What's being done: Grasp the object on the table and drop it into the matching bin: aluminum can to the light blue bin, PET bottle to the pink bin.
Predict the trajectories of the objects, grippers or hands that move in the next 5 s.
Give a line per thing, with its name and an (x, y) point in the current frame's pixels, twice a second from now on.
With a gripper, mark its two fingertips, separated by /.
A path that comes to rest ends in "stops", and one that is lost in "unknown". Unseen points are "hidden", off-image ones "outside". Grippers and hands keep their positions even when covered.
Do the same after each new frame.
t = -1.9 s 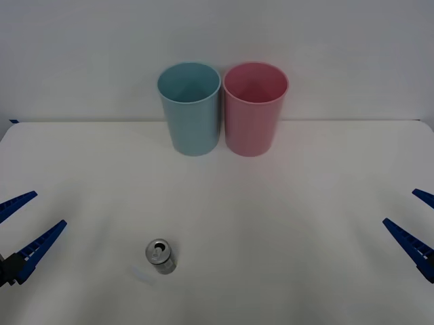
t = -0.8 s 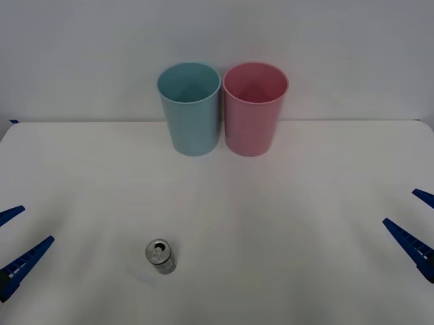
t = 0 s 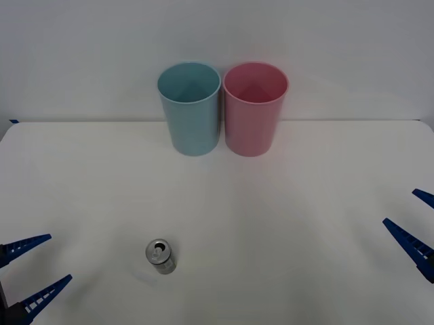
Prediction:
aluminum can: (161, 257) (161, 257) (161, 257) (161, 257) (161, 257) (161, 257) (161, 257) (161, 255) (159, 248) (146, 233) (125, 206)
left gripper: (50, 236)/(71, 276) (70, 245)/(90, 287) (90, 253)/(110, 295) (111, 250)/(133, 291) (133, 245)/(157, 284) (152, 238)/(175, 275) (163, 234)/(186, 271) (166, 238)/(184, 263) (162, 238)/(175, 252) (148, 224)/(160, 235) (129, 197)/(142, 205)

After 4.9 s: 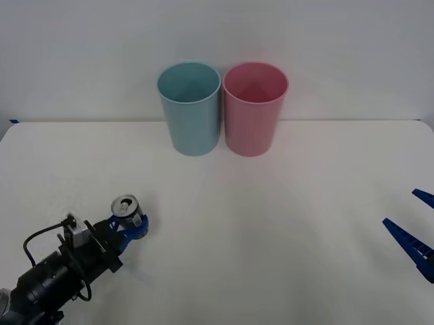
aluminum can: (130, 217) (113, 176) (99, 135) (101, 86) (122, 52) (154, 39) hidden hidden hidden hidden hidden
left gripper: (133, 207)/(146, 216) (117, 167)/(131, 174) (103, 126)/(118, 132) (106, 78)/(121, 82) (126, 45)/(140, 49) (157, 33)/(170, 38) (165, 29)/(185, 36) (169, 27)/(197, 36) (172, 25)/(208, 37) (148, 36)/(186, 49) (119, 49)/(158, 64)

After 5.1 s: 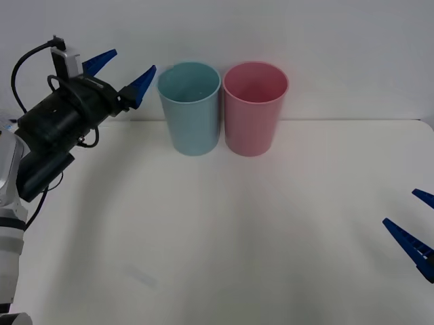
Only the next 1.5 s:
left gripper: (115, 51)/(155, 66) (71, 87)/(112, 110) (29, 124)/(71, 154) (1, 156)/(43, 190)

